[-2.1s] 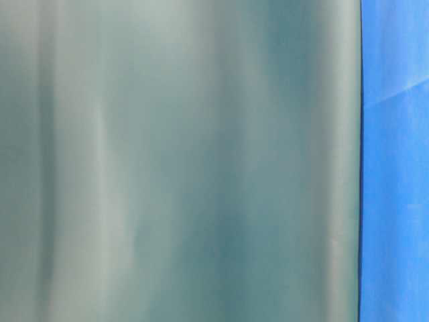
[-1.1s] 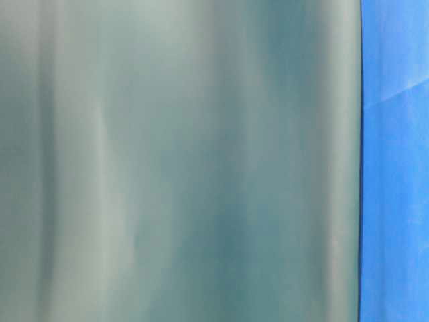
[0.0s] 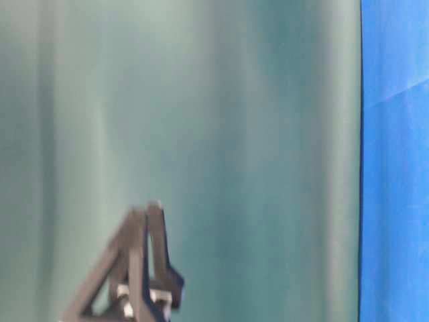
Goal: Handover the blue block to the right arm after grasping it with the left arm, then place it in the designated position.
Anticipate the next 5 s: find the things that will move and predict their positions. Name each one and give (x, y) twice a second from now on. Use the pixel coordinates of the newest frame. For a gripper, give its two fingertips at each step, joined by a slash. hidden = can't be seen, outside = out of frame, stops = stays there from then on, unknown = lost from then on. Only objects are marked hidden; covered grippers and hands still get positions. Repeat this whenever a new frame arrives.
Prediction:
left gripper: (138, 210)/(156, 203) (160, 142)/(174, 148) (236, 150)/(244, 157) (297, 183)/(300, 192) (297, 183)/(299, 192) (310, 185)/(311, 191) (360, 190)/(356, 188) outside outside outside outside

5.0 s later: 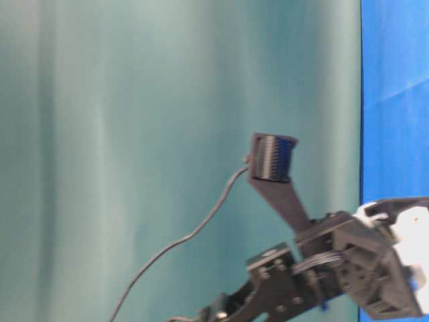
blue block: hidden hidden (252, 213) (253, 213) (253, 213) (249, 220) (197, 208) (150, 201) (124, 202) stops
left gripper: outside outside (281, 210)/(276, 203) (282, 210)/(277, 203) (281, 211)/(277, 203) (278, 218)/(271, 210) (217, 196)/(208, 194) (160, 183)/(160, 186) (128, 182)/(138, 188) stops

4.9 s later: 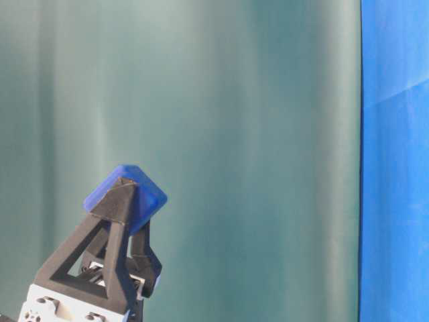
blue block: (125, 201) (125, 201) (125, 201) (125, 201) (125, 201) (125, 201) (126, 203) (124, 207) (123, 210) (120, 213) (119, 213)
left gripper: (129, 180)/(139, 187) (129, 180)/(139, 187) (129, 180)/(139, 187) (129, 180)/(139, 187) (129, 180)/(139, 187) (129, 180)/(139, 187) (129, 182)/(139, 189) (128, 185)/(139, 192) (126, 189)/(139, 195) (125, 192)/(138, 198) (118, 194)/(141, 195)
right gripper: outside outside outside outside outside (88, 62)/(156, 40) (89, 144)/(161, 125) (91, 194)/(164, 177) (92, 232)/(164, 215) (92, 256)/(164, 239) (91, 257)/(164, 239)

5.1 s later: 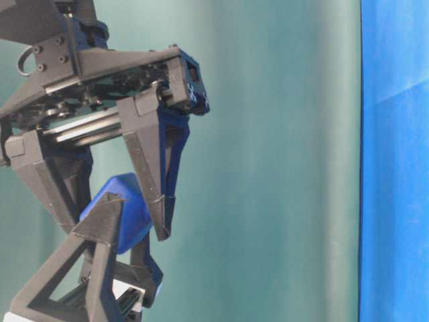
blue block: (119, 213) (116, 186) (107, 120) (98, 53) (102, 36) (109, 31) (113, 30) stops
left gripper: (116, 195)/(141, 194) (116, 203)/(143, 193) (112, 217)/(141, 204) (108, 232)/(139, 216) (106, 236)/(138, 218) stops
right gripper: (90, 257)/(164, 240) (88, 224)/(160, 207) (79, 159)/(148, 137) (70, 94)/(135, 67) (83, 78)/(117, 49) (102, 75)/(98, 44) (106, 74)/(102, 43) stops

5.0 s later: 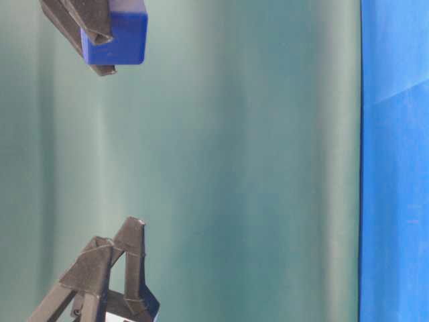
blue block: (115, 29) (117, 40) (118, 85) (117, 103) (129, 99) (142, 95) (198, 72) (243, 65) (298, 91) (354, 115) hidden
left gripper: (103, 238)/(137, 219) (103, 239)/(137, 219) (103, 240)/(137, 219) (103, 240)/(137, 219) (102, 240)/(136, 220) (102, 240)/(136, 220) (101, 252)/(136, 230) (103, 258)/(137, 235) (106, 255)/(139, 234) (107, 253)/(140, 233) (111, 248)/(142, 231)
right gripper: (108, 74)/(104, 43) (109, 84)/(106, 56) (110, 125)/(110, 111) (109, 142)/(110, 130) (123, 138)/(125, 126) (137, 135)/(141, 121) (193, 116)/(203, 96) (237, 111)/(254, 88) (288, 137)/(315, 117) (342, 162)/(377, 143) outside

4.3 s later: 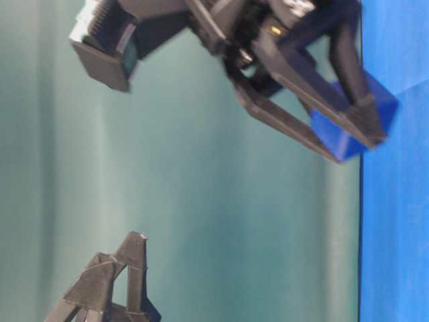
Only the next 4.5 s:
left gripper: (106, 254)/(139, 233) (110, 250)/(141, 231) (114, 246)/(143, 230) stops
right gripper: (342, 162)/(377, 143) outside outside outside outside outside outside (180, 113)/(177, 93) (170, 104)/(166, 83) (153, 90)/(147, 67)

